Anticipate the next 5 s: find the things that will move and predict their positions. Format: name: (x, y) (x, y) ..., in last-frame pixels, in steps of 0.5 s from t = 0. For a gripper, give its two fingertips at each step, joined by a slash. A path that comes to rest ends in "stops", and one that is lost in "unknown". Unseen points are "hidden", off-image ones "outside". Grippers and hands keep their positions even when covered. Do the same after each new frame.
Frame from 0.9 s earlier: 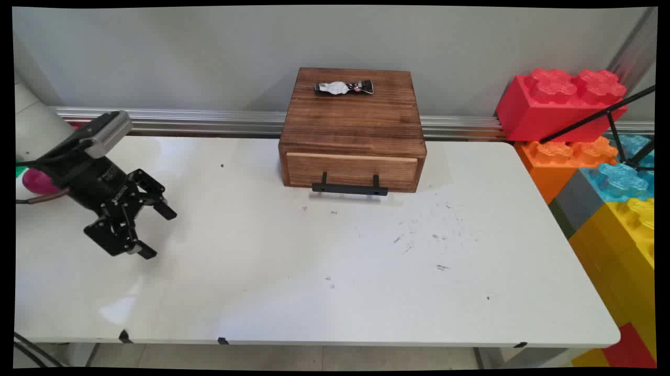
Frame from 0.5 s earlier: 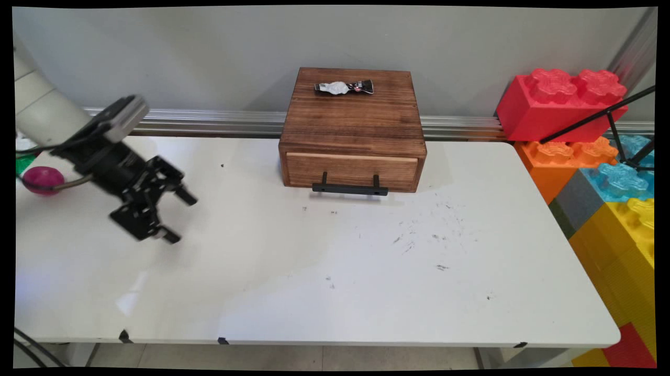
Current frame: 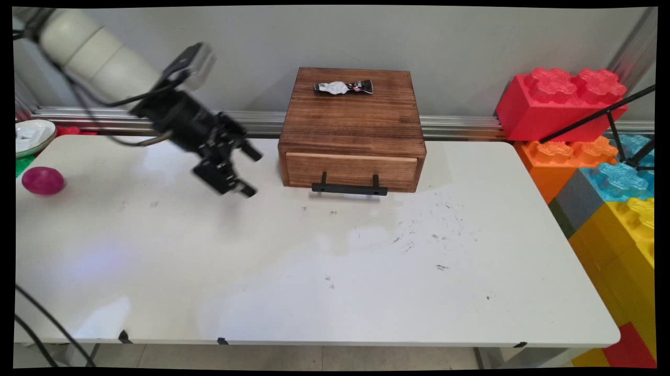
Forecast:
wooden drawer with black handle: (353, 138) (353, 138) (353, 138) (353, 138) (353, 138) (353, 138) (353, 138) (353, 139) (353, 143) (352, 153) (352, 162)
black robot gripper: (260, 158)/(253, 193) (304, 148)/(303, 183) (318, 156)/(320, 192) (330, 166)/(333, 202) (338, 173)/(340, 208) (344, 178)/(345, 213) (346, 183)/(346, 216) (347, 187)/(347, 221) (347, 193)/(347, 228) (347, 205)/(347, 241) (346, 216)/(346, 254)

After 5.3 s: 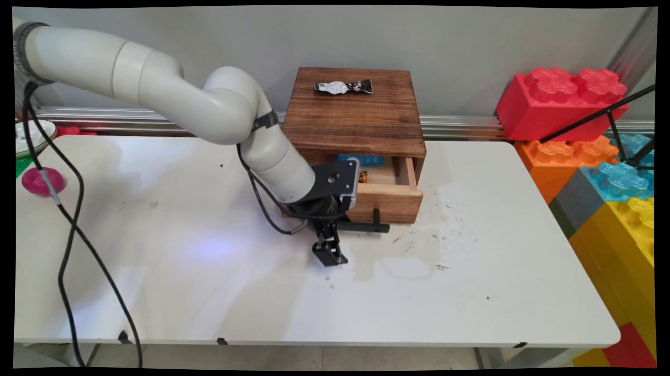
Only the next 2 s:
wooden drawer with black handle: (352, 167) (352, 182) (352, 196) (352, 207) (352, 214)
small blue box: (360, 156) (359, 168) (359, 179) (358, 189) (358, 194)
orange snack packet: (352, 179) (350, 192) (349, 205) (349, 216) (349, 222)
black robot gripper: (345, 222)/(345, 261) (342, 241)/(340, 283) (337, 258)/(335, 302) (333, 270)/(329, 317) (331, 277)/(326, 327)

